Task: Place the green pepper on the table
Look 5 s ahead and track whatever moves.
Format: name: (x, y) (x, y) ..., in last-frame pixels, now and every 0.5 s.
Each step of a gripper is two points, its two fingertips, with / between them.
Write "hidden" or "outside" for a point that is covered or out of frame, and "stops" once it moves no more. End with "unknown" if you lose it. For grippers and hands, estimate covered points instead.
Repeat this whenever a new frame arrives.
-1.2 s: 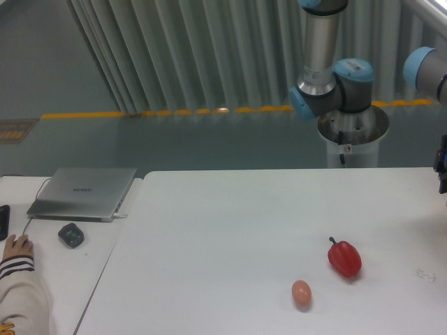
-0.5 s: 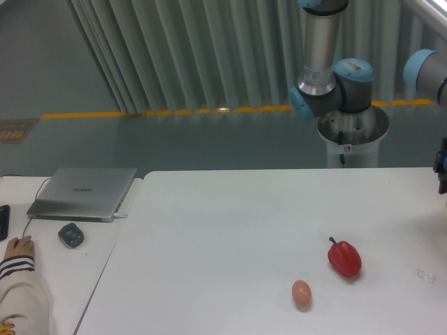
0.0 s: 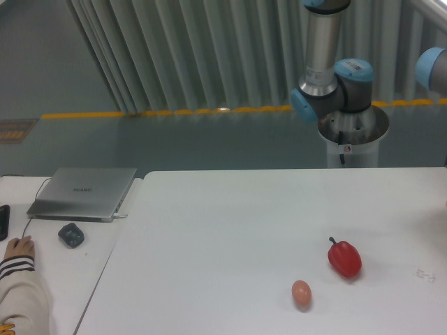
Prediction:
gripper: outside outside outside outside outside outside outside outside outside outside outside/(443, 202)

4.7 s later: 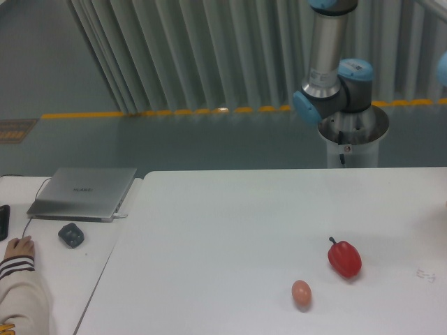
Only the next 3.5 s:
green bell pepper: hidden (429, 225) (393, 246) (389, 257) (389, 261) stops
gripper: outside (444, 229)/(418, 221) (405, 250)/(381, 240) (404, 261)/(379, 251) (414, 258)/(375, 243) (443, 248)/(399, 235) outside outside

